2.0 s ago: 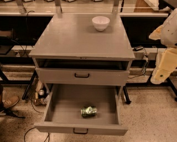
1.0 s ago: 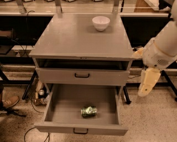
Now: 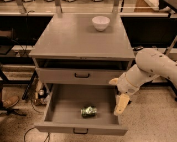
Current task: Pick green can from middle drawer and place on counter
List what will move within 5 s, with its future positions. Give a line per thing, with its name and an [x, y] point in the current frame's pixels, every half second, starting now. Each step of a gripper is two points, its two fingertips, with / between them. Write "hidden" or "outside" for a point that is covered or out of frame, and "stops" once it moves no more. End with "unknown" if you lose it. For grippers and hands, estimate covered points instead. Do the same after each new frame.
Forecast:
green can: [89, 111] [89, 111] [89, 111] [89, 111] [89, 111] [89, 111] [89, 111] [89, 111] [92, 110] [96, 109] [100, 107]
robot gripper with yellow fingers: [109, 82]/[116, 114] [106, 90]/[109, 119] [103, 95]/[103, 123] [100, 96]/[99, 122] [96, 93]/[96, 118] [93, 93]/[93, 117] [91, 93]/[92, 117] [88, 99]/[89, 117] [90, 101]/[90, 116] [95, 101]/[94, 115] [99, 101]/[98, 114]

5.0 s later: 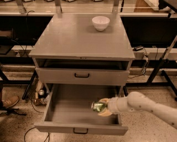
green can: [100, 107] [108, 98] [114, 92] [121, 85] [133, 68] [132, 62] [126, 57] [123, 44] [119, 32] [114, 30] [109, 31]
robot gripper with yellow fingers: [99, 101]/[98, 114] [106, 92]/[106, 106] [112, 86]/[112, 100] [118, 77]/[118, 93] [128, 60]/[129, 79] [128, 53]/[129, 73] [121, 49]/[124, 66] [118, 36]/[122, 53] [113, 24]/[119, 41] [109, 23]/[116, 39] [104, 25]/[112, 39]

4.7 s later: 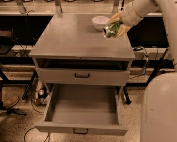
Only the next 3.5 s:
green can: [113, 29] [107, 32] [102, 36] [98, 39] [97, 40] stops
robot gripper with yellow fingers: [107, 23]/[115, 38] [102, 26]/[111, 40] [97, 30]/[107, 42] [94, 33]/[104, 45] [93, 35]/[103, 46] [92, 36]/[102, 48] [90, 32]/[106, 50] [89, 27]/[110, 51]

